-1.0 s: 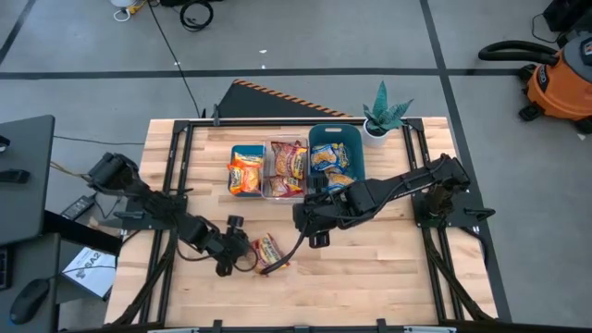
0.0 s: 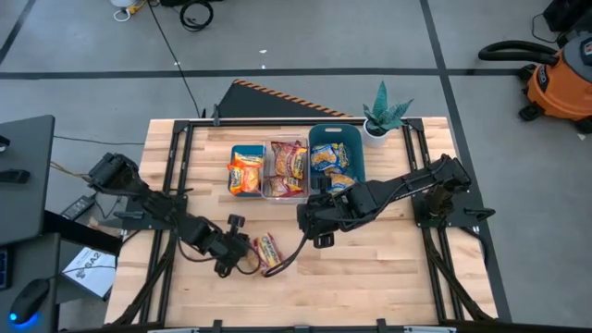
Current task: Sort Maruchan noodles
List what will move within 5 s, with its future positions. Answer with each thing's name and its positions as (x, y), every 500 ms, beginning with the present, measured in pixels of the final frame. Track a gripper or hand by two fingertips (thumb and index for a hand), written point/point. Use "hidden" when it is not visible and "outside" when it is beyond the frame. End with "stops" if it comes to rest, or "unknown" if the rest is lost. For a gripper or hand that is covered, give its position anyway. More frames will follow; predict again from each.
red Maruchan noodle packet: (265, 253) (262, 250) (264, 240) (281, 214) (291, 182) (288, 178) stops
robot's left gripper: (245, 247)/(245, 248) (245, 240)/(245, 240) (250, 229)/(250, 229) (273, 202)/(273, 203) (285, 163)/(285, 164) (278, 159)/(279, 162) (269, 163)/(271, 173) (259, 168)/(260, 180) (241, 169)/(241, 182) (227, 162)/(229, 174) (226, 162)/(228, 171)
robot's right gripper: (307, 213)/(306, 206) (310, 210)/(310, 204) (321, 201)/(322, 195) (320, 200)/(321, 193) (319, 199)/(321, 192) (318, 205)/(320, 199) (326, 201)/(328, 195) (328, 203)/(329, 198) (317, 198)/(318, 196) (345, 172)/(346, 171) (366, 165)/(367, 164)

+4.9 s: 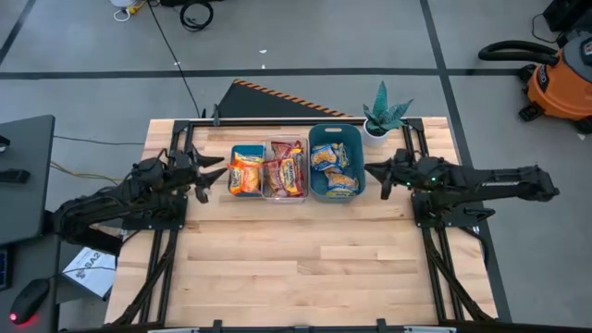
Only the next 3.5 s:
human hand: outside outside outside outside outside (0, 330)/(11, 322) (1, 322)/(20, 307) (2, 313)/(29, 291)
robot's left gripper: (224, 158)/(227, 168) (229, 169)/(231, 177) (224, 171)/(224, 178) stops

